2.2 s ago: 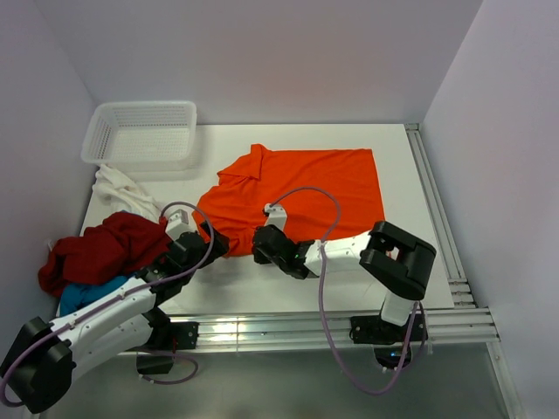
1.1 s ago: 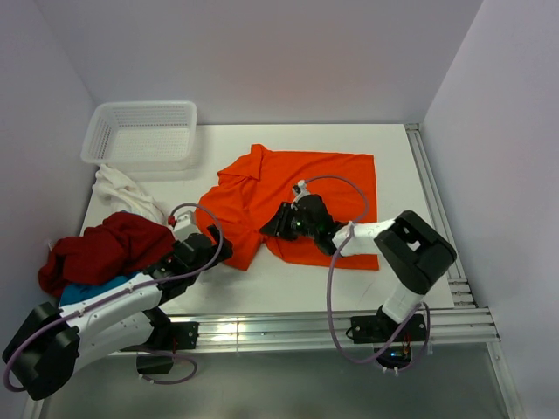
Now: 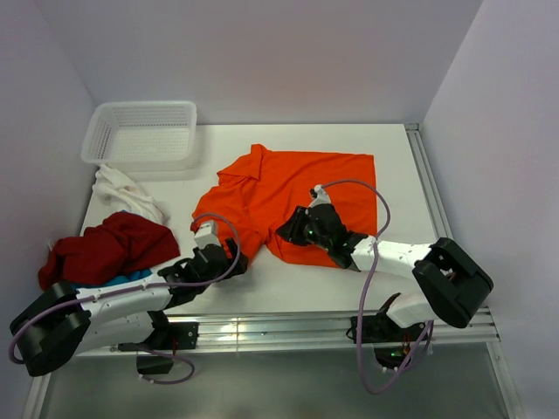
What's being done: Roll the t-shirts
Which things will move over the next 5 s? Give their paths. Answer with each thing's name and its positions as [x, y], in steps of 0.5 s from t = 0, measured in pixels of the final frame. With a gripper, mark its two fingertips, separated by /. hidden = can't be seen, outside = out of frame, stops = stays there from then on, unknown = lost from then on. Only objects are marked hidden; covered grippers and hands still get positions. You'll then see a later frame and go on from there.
robot's left gripper: [227, 263]/[247, 258] [232, 263]/[247, 260] [238, 258]/[238, 258] [225, 248]/[225, 248] [218, 251]/[218, 251] [216, 251]/[216, 251] [215, 249]/[215, 249] [220, 254]/[220, 254] [209, 257]/[231, 251] [207, 248]/[234, 242] [211, 248]/[239, 245]
robot's right gripper: [277, 230]/[281, 231] [279, 232]/[284, 232] [281, 236]/[285, 237] [271, 254]/[275, 254] [254, 269]/[262, 267] [247, 263]/[259, 260] [255, 263]/[255, 263] [264, 273]/[269, 272] [282, 266]/[294, 265] [313, 243]/[335, 248] [333, 236]/[358, 241]

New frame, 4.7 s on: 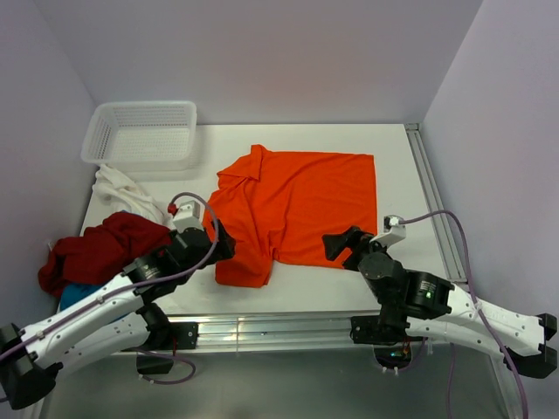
robot's left gripper: [206, 246]/[233, 240] [212, 248]/[241, 245] [211, 248]/[239, 245] [207, 243]/[235, 232] [209, 258]/[236, 246] [204, 267]/[229, 251] [207, 275]/[231, 259] [208, 272]/[232, 257] [209, 281]/[231, 266] [214, 281]/[226, 274] [226, 269]/[226, 269]
robot's right gripper: [324, 236]/[348, 242] [335, 235]/[359, 242] [341, 238]/[361, 250] [363, 218]/[384, 236] [345, 233]/[368, 253] [364, 246]/[379, 266] [367, 251]/[380, 271] [369, 253]/[379, 271] [374, 262]/[374, 262] [374, 259]/[374, 259] [377, 255]/[377, 255]

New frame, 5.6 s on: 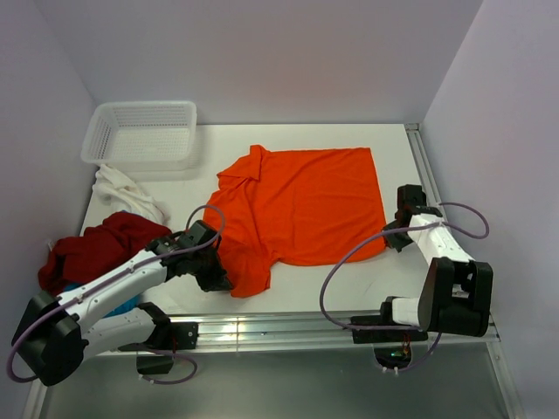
robot's left gripper: [232, 287]/[232, 287] [233, 296]/[233, 296] [240, 291]/[240, 291] [250, 269]/[250, 269] [241, 248]/[241, 248] [245, 273]/[245, 273] [238, 301]/[238, 301] [232, 277]/[254, 267] [201, 238]/[215, 227] [202, 236]/[208, 231] [217, 227]/[220, 225]
robot's right gripper: [388, 245]/[388, 245] [401, 244]/[401, 244] [403, 243]/[403, 243] [404, 239]/[404, 239] [405, 235]/[405, 235] [404, 238]/[404, 238] [401, 242]/[401, 242] stops

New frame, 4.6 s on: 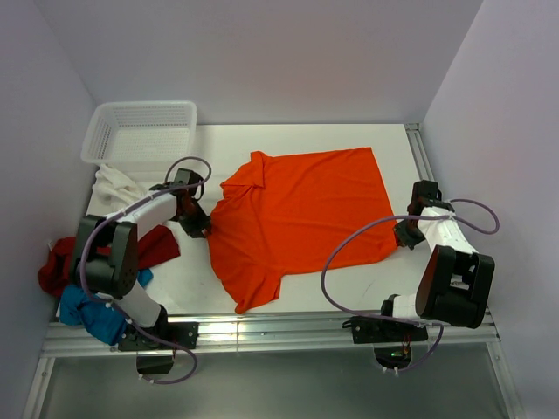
robot's left gripper: [205, 236]/[209, 233] [227, 225]/[227, 225] [199, 232]/[199, 232] [184, 227]/[204, 220] [223, 165]/[237, 159] [241, 174]/[252, 169] [249, 181]/[257, 177] [248, 184]/[256, 180] [252, 174]/[252, 174] [214, 143]/[214, 143] [224, 120]/[224, 120]
robot's right gripper: [400, 244]/[400, 244] [399, 246]/[399, 246] [400, 246]/[400, 246] [400, 247]/[400, 247] [400, 248]/[400, 248] [399, 251]/[399, 251] [399, 251]/[399, 251] [399, 252]/[399, 252] [399, 252]/[399, 252] [399, 255]/[399, 255] [400, 258]/[400, 258]

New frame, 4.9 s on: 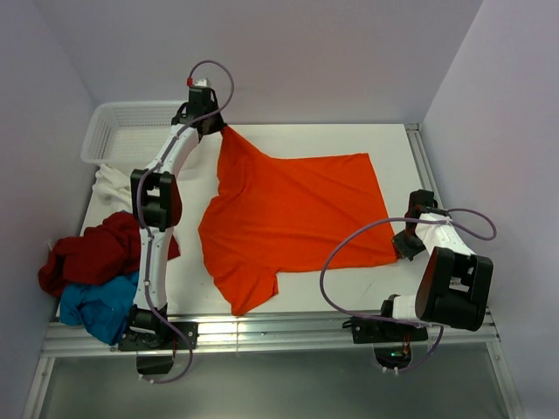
orange t-shirt: [290, 218] [290, 219] [290, 219] [290, 219] [290, 219] [290, 219] [290, 219] [290, 219] [290, 219] [296, 205] [296, 173]
robot's left gripper: [222, 126]/[222, 126] [217, 126]/[235, 119] [214, 133]/[232, 126] [201, 188]/[219, 180] [193, 213]/[215, 200] [216, 264]/[238, 251] [219, 298]/[240, 286] [228, 306]/[244, 299] [239, 303]/[239, 303] [268, 242]/[268, 242] [211, 147]/[211, 147]
robot's right gripper: [400, 257]/[400, 257] [401, 258]/[401, 258] [400, 257]/[400, 257] [398, 255]/[400, 258] [396, 250]/[400, 256] [399, 255]/[399, 255] [397, 256]/[397, 256] [396, 256]/[396, 256] [395, 257]/[395, 257] [400, 227]/[400, 227] [414, 155]/[414, 155]

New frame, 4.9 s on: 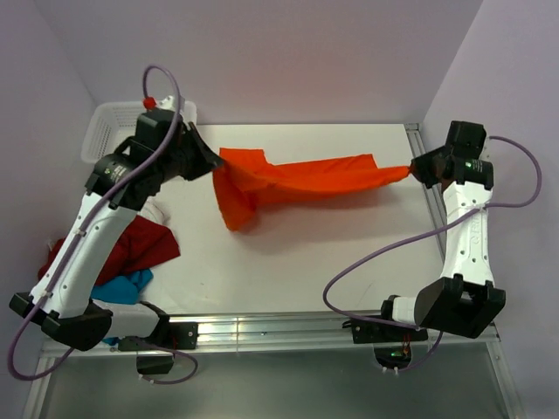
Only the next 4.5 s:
orange t-shirt: [294, 180] [306, 140] [289, 137] [298, 172] [277, 133] [257, 140] [295, 215] [301, 242] [299, 225] [299, 210]
robot's left gripper: [222, 160]/[222, 160] [188, 90]/[188, 90] [111, 93]/[111, 93] [122, 28]/[122, 28] [129, 19]/[129, 19] [68, 73]/[68, 73] [128, 88]/[128, 88] [200, 159]/[200, 159] [225, 107]/[225, 107] [220, 118]/[238, 103]
robot's right gripper: [411, 169]/[411, 169] [436, 77]/[436, 77] [487, 61]/[487, 61] [488, 32]/[488, 32] [472, 33]/[472, 33] [483, 90]/[483, 90] [475, 118]/[475, 118] [404, 196]/[404, 196] [399, 158]/[399, 158] [389, 129]/[394, 147]

